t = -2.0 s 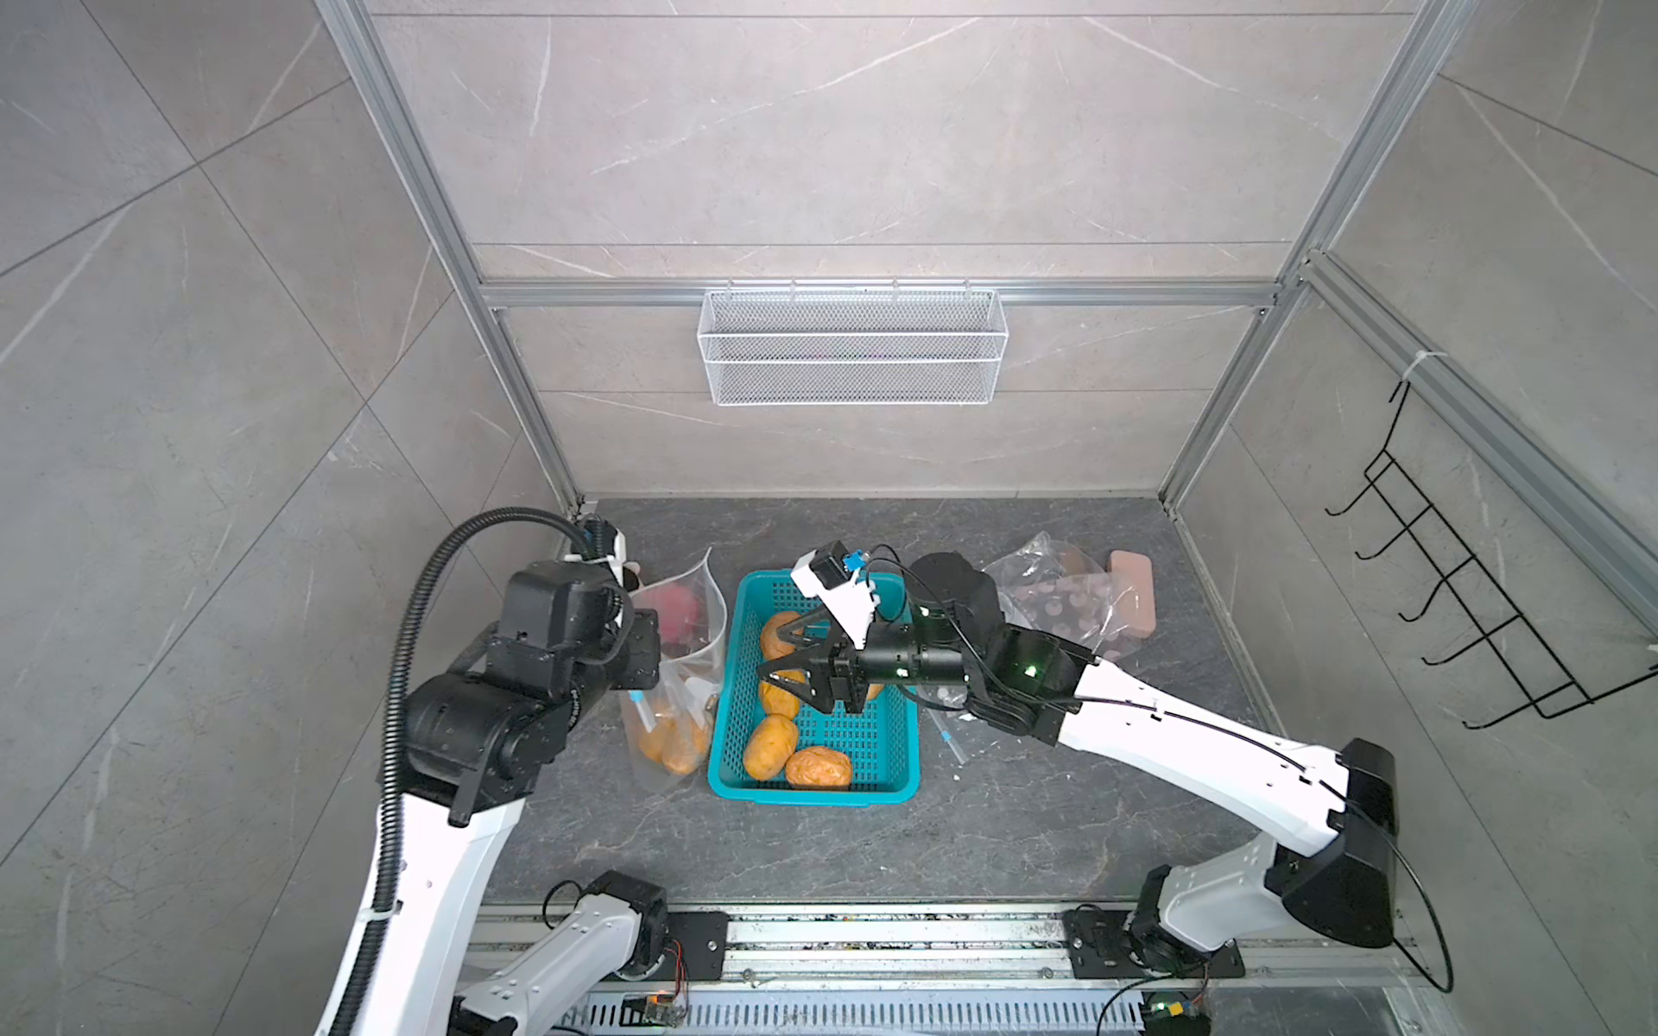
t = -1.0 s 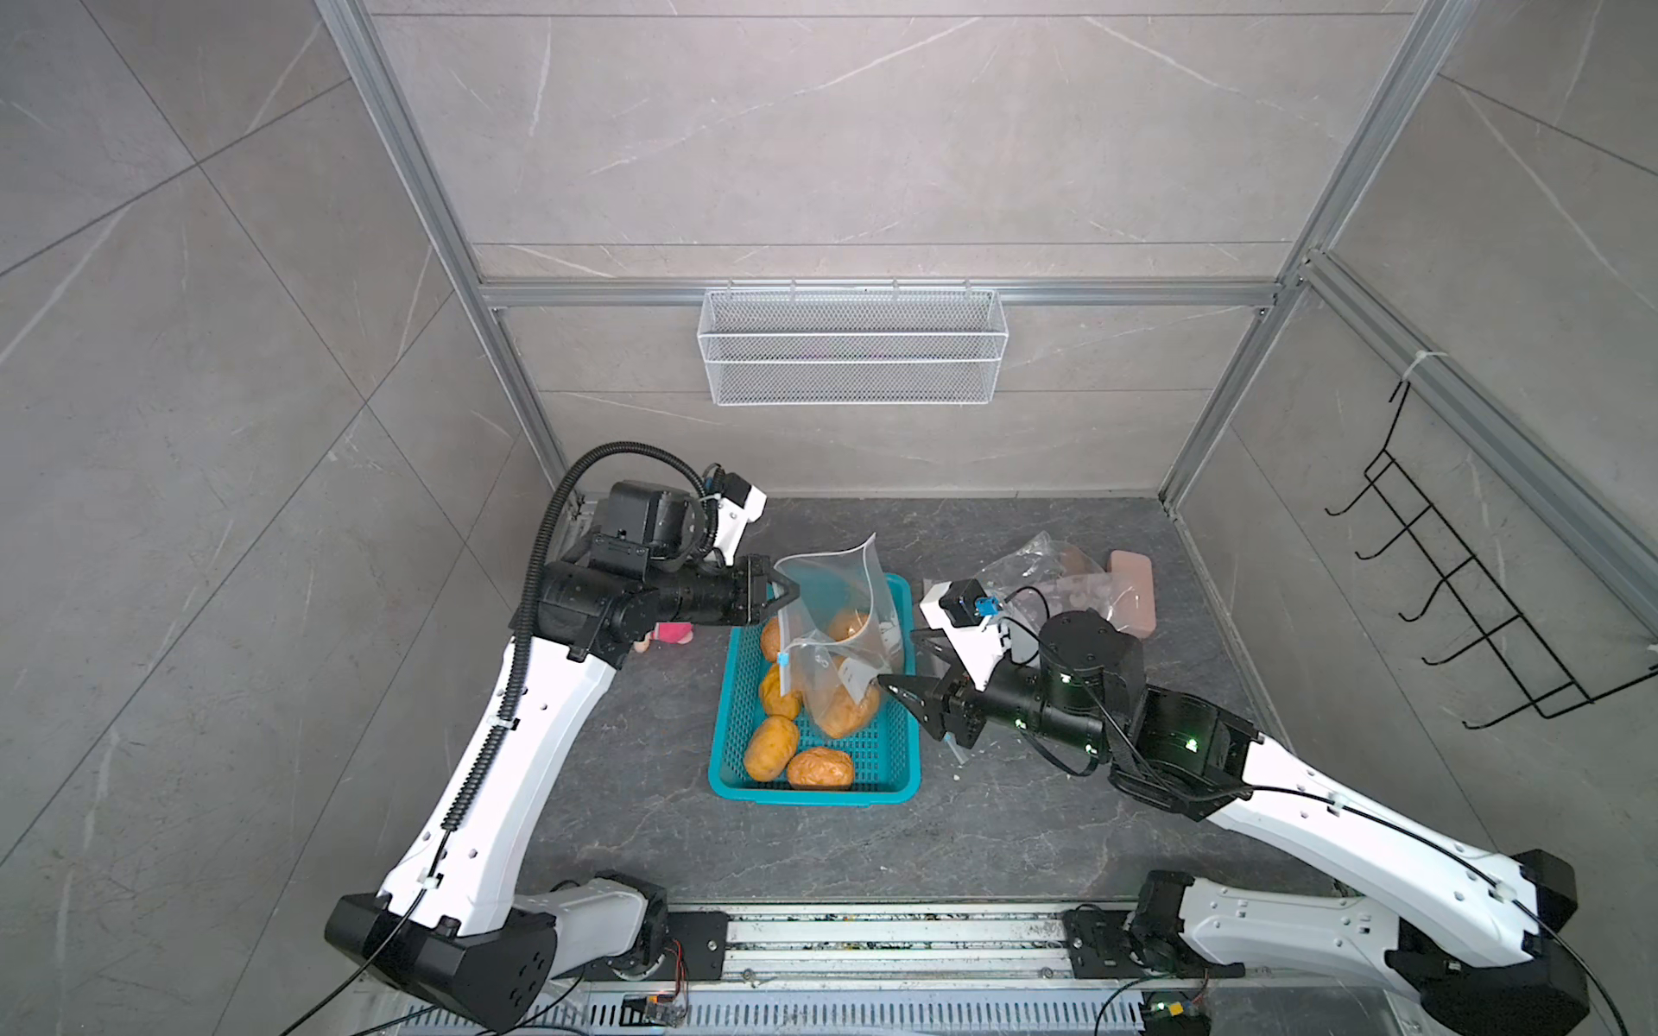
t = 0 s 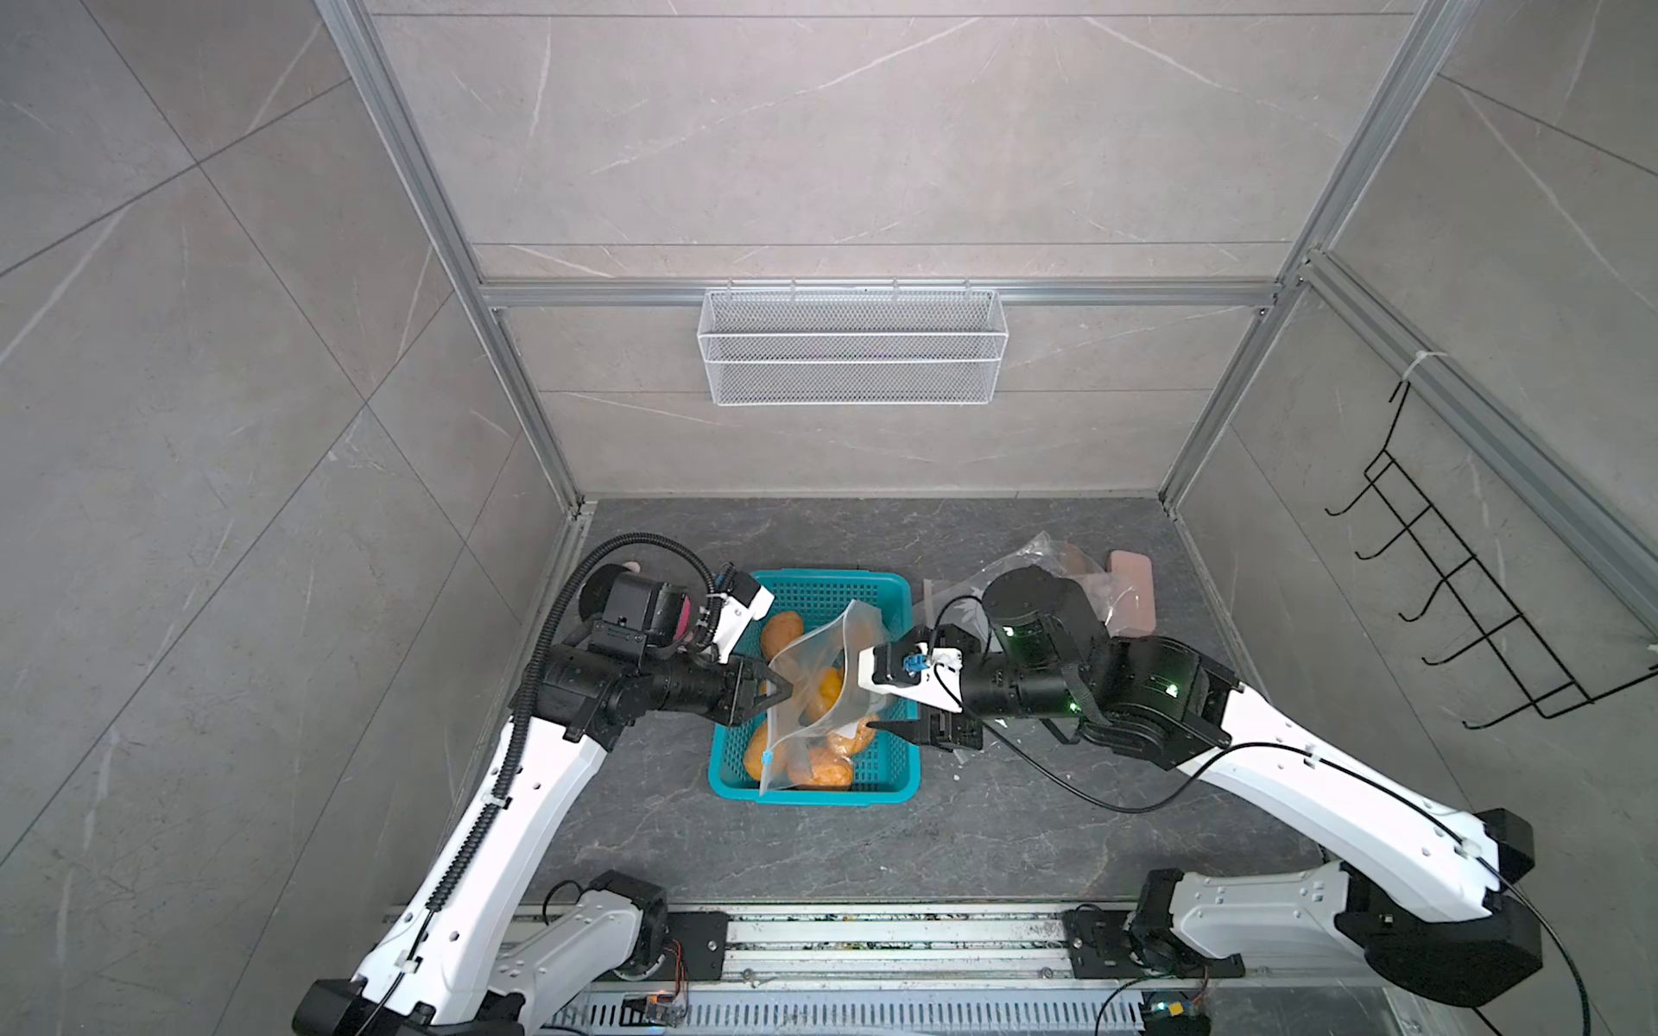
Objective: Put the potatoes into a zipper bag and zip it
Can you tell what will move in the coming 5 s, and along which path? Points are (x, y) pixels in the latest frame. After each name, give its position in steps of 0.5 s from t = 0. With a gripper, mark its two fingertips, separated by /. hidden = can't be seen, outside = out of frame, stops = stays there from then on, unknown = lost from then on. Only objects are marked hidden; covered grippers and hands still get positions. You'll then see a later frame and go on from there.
clear zipper bag with potatoes: (821, 694) (829, 697) (826, 702) (826, 698) (839, 682) (840, 672) (828, 677) (820, 687) (835, 706) (842, 722) (855, 720)
robot's left gripper: (789, 693)/(790, 693) (793, 701)/(793, 701) (792, 704)/(793, 704) (769, 693)/(800, 707) (742, 698)/(786, 733) (769, 701)/(783, 712) (750, 670)/(751, 670) (743, 643)/(744, 644) (767, 686)/(767, 687) (779, 702)/(780, 703) (776, 683)/(776, 684)
robot's right gripper: (870, 724)/(872, 662) (873, 635)/(873, 582) (841, 643)/(833, 607) (845, 626)/(845, 624) (899, 587)/(900, 586) (894, 579)/(894, 577) (897, 578)/(898, 577) (919, 633)/(920, 632) (928, 649)/(937, 600) (839, 667)/(831, 605) (797, 703)/(784, 642)

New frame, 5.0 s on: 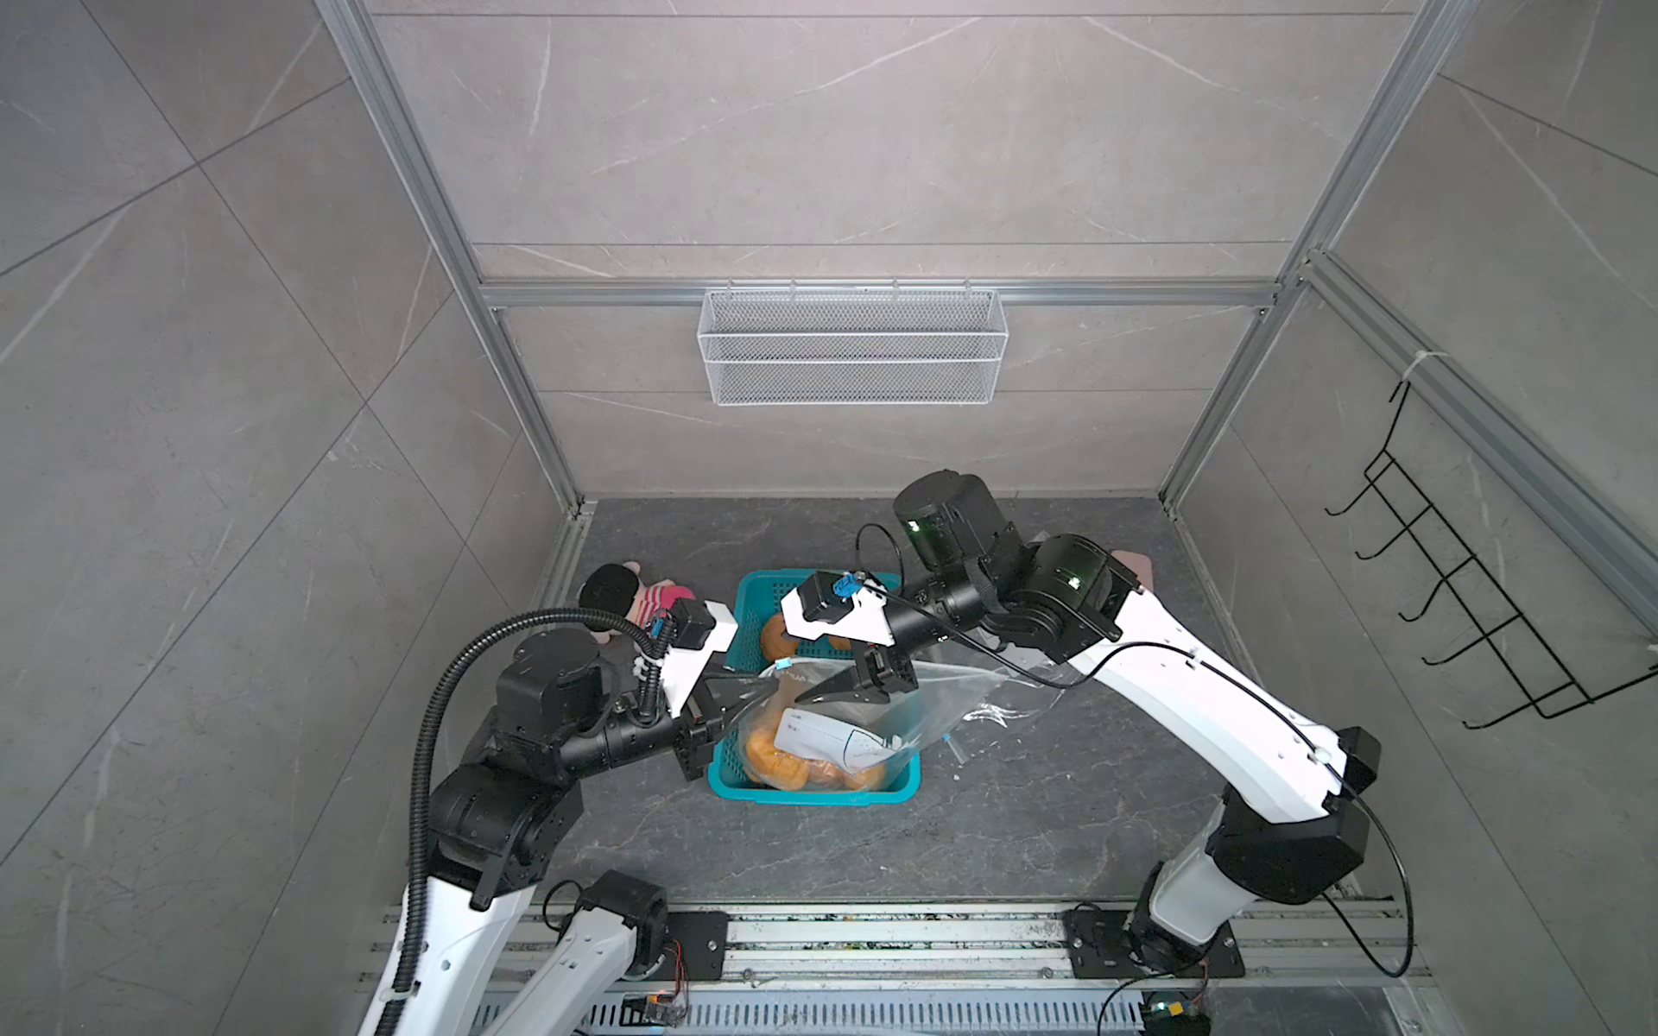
robot's left gripper: (776, 684)/(776, 685) (771, 684)/(771, 685) (772, 685)/(772, 686) (769, 689)/(770, 689) (769, 690)/(770, 691) (766, 693)/(767, 693) (757, 692)/(758, 693) (750, 690)/(750, 691) (737, 684)/(737, 685) (729, 676)/(729, 677) (723, 667)/(724, 668)
robot's right gripper: (798, 701)/(784, 640) (791, 701)/(781, 637) (782, 703)/(776, 654) (773, 690)/(771, 664) (773, 677)/(772, 667) (773, 679)/(773, 671) (776, 683)/(775, 674) (782, 682)/(781, 673) (793, 679)/(792, 670) (816, 678)/(816, 669) (846, 677)/(846, 667)

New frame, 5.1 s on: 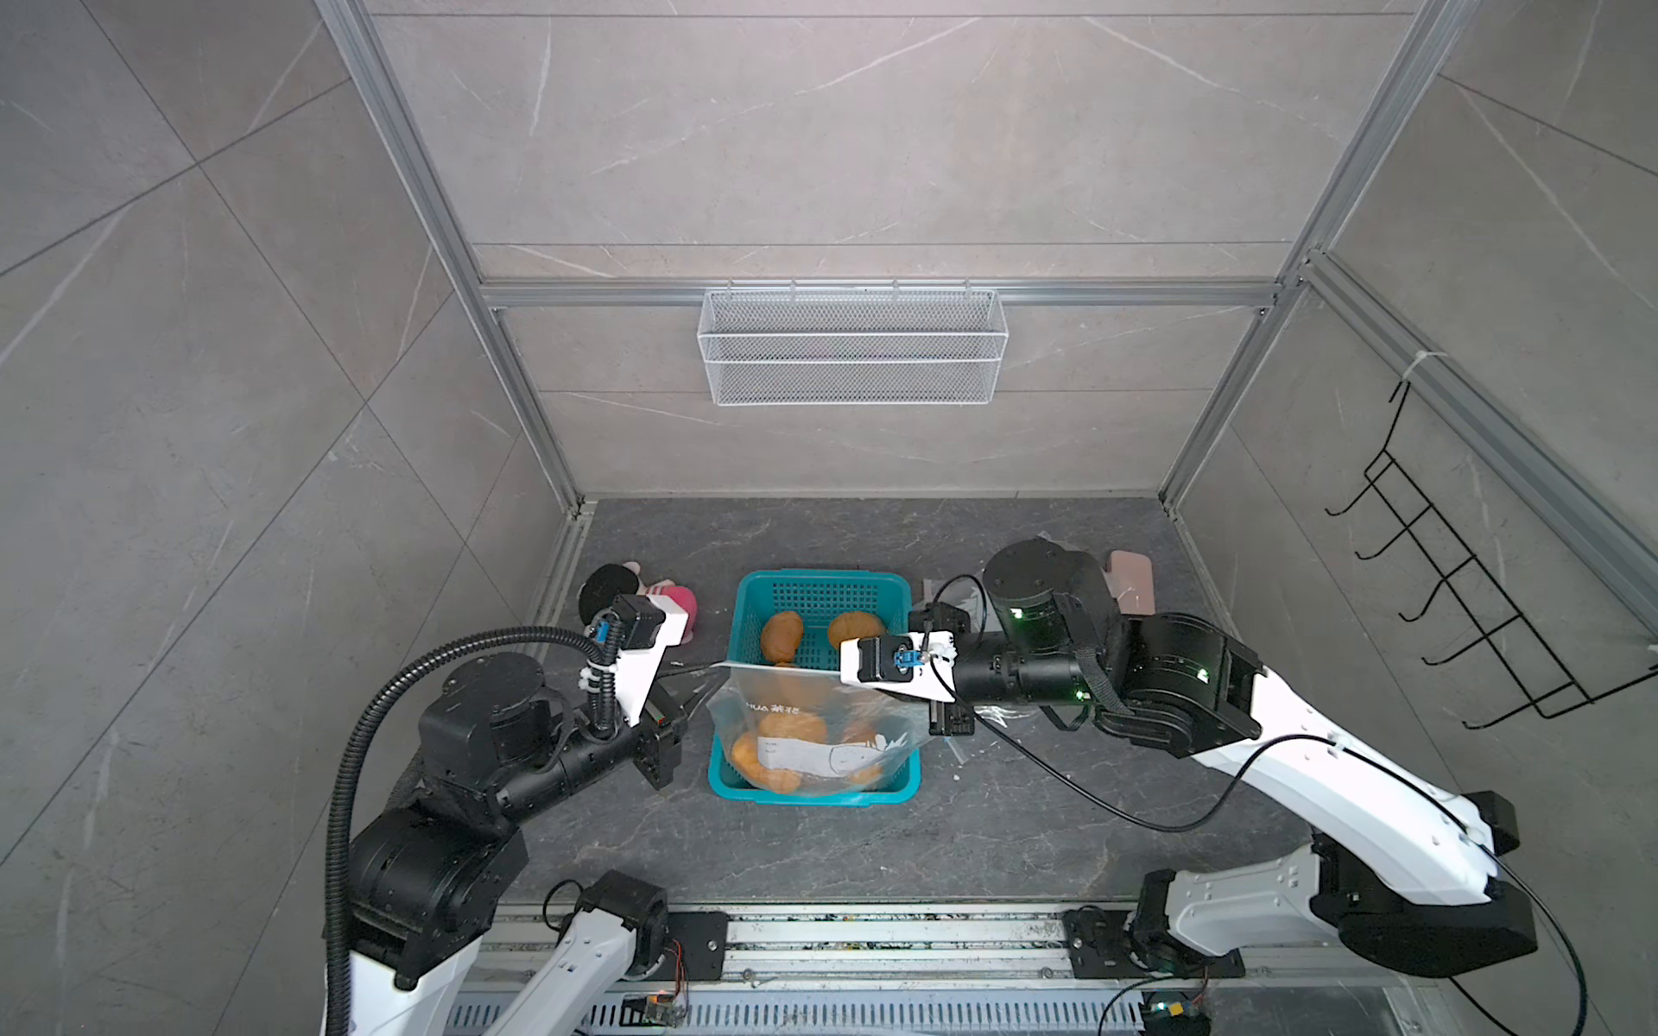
clear zipper bag with potatoes: (832, 723) (832, 723) (832, 720) (832, 717) (831, 718) (829, 720) (828, 719) (818, 712) (804, 649) (740, 529) (656, 442)
robot's left gripper: (723, 667)/(723, 668) (722, 667)/(723, 668) (717, 662)/(718, 663) (715, 660)/(715, 661) (715, 660)/(715, 661) (715, 661)/(715, 662) (715, 662)/(715, 662) (710, 654)/(710, 654) (718, 585)/(719, 585) (661, 405)/(662, 406) (534, 368)/(535, 368)
robot's right gripper: (852, 677)/(852, 668) (880, 675)/(880, 666) (904, 674)/(905, 665) (920, 674)/(921, 665) (927, 676)/(928, 667) (930, 678)/(931, 670) (933, 678)/(934, 669) (922, 712)/(930, 639) (957, 663)/(993, 597) (950, 689)/(984, 632) (962, 712)/(995, 656)

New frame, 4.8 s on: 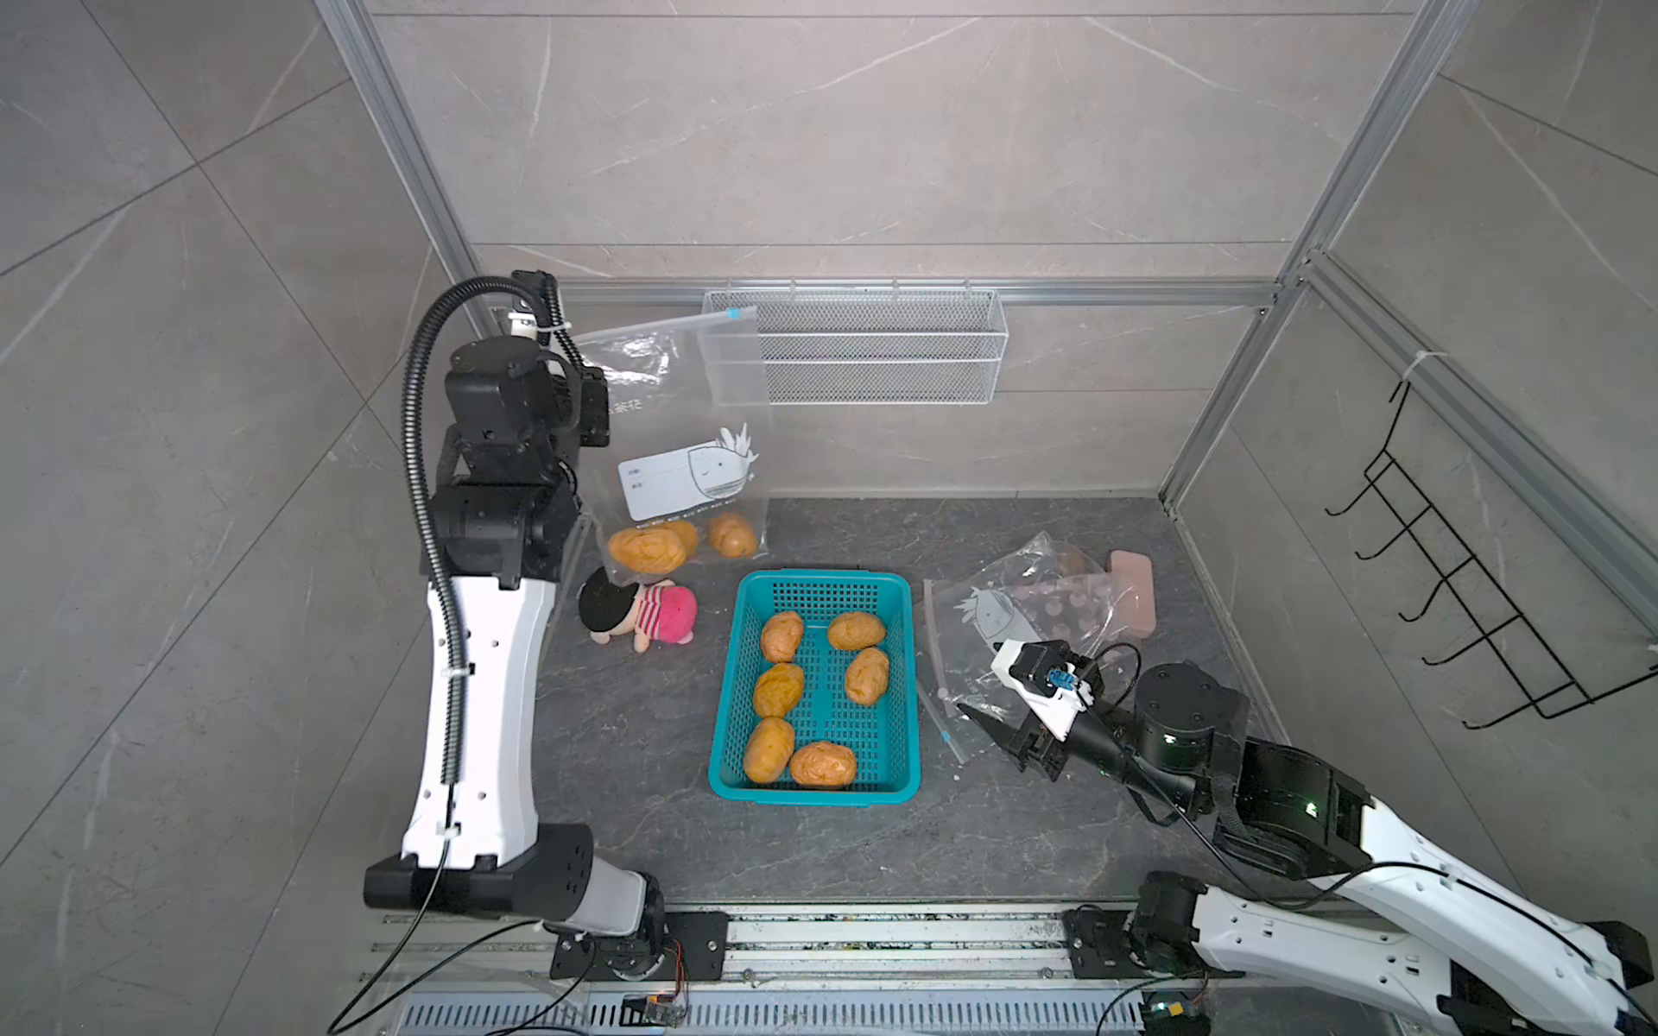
clear zipper bag with potatoes: (673, 445) (622, 435) (719, 500) (718, 531) stops
robot's left gripper: (549, 362)/(551, 362) (589, 352)/(590, 352) (661, 510)/(662, 510) (641, 520)/(642, 520) (615, 550)/(671, 558) (531, 589)/(612, 573) (663, 696)/(715, 696) stops
robot's right gripper: (959, 703)/(993, 647) (957, 718)/(988, 663) (962, 721)/(994, 667) (959, 726)/(990, 671) (953, 727)/(984, 672) (944, 699)/(997, 649) (996, 638)/(1064, 635) (970, 695)/(1022, 697) (1026, 699)/(1084, 715) (996, 695)/(1036, 723) (1003, 699)/(1016, 713)

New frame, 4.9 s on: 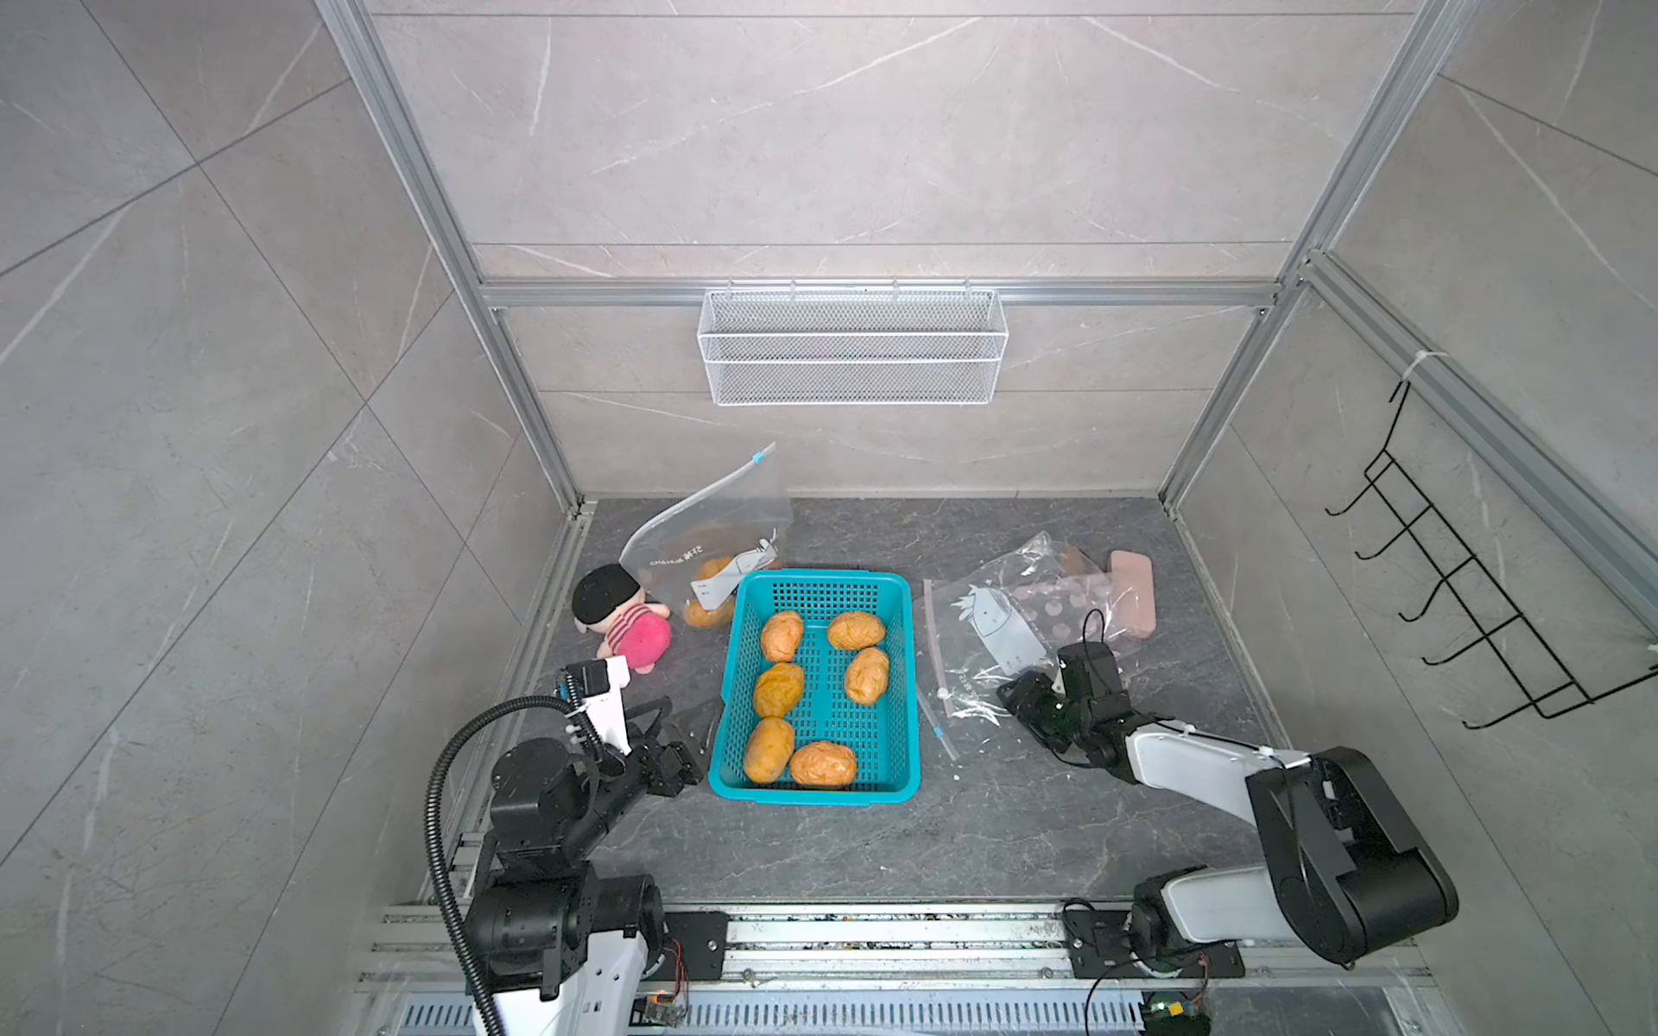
empty clear zipper bag: (1018, 635) (1010, 624) (1002, 613) (985, 607) (964, 610) (964, 614) (969, 620) (970, 623) (964, 621) (957, 616) (912, 615)
robot's left gripper: (672, 700)/(720, 702) (673, 700)/(720, 701) (694, 677)/(736, 684) (739, 598)/(782, 644) (852, 602)/(870, 660) (866, 596)/(881, 640) (871, 587)/(886, 628) (883, 584)/(895, 614) (892, 596)/(892, 597) (893, 598)/(893, 599) (819, 545)/(819, 546)
robot's right gripper: (999, 692)/(1019, 712) (1023, 687)/(1024, 688) (1054, 597)/(1055, 598) (1049, 558)/(1049, 559) (1033, 565)/(1033, 567) (1032, 568)/(1032, 570) (1034, 570)/(1034, 572) (1034, 575)/(1034, 576) (1030, 579)/(1030, 581) (1025, 579)/(1025, 582) (1041, 538)/(1047, 566)

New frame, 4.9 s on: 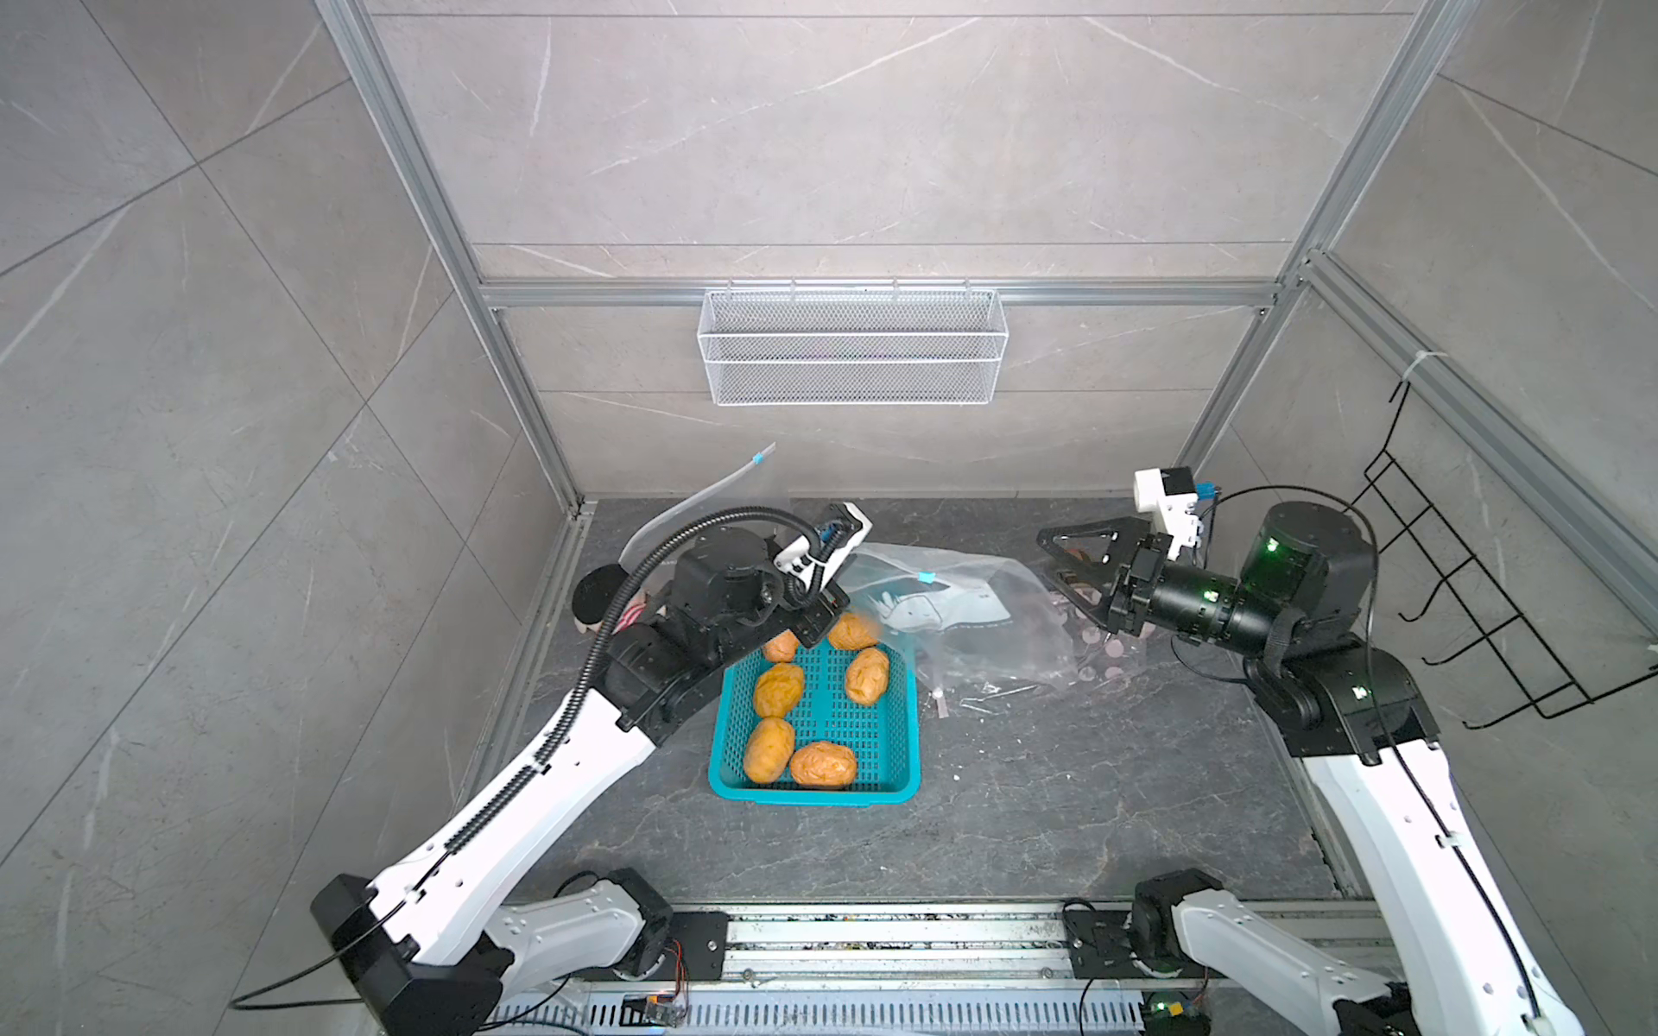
empty clear zipper bag: (951, 611) (758, 627) (655, 641) (687, 647) (728, 647) (731, 637) (688, 643) (646, 649) (687, 681) (718, 687) (729, 686)
robot's left gripper: (849, 556)/(849, 557) (632, 572)/(633, 572) (557, 601)/(558, 601) (696, 680)/(697, 681) (743, 669)/(744, 669) (746, 660)/(747, 660) (730, 658)/(731, 658) (627, 613)/(628, 613) (681, 683)/(681, 683) (719, 683)/(719, 683) (722, 688)/(723, 688)
robot's right gripper: (1037, 537)/(1042, 568) (1014, 557)/(1026, 584) (941, 597)/(961, 618) (819, 691)/(852, 688) (743, 662)/(776, 652) (752, 654)/(773, 647) (763, 654)/(765, 654) (684, 657)/(685, 657) (714, 696)/(716, 696) (764, 715)/(765, 714) (778, 717)/(779, 717)

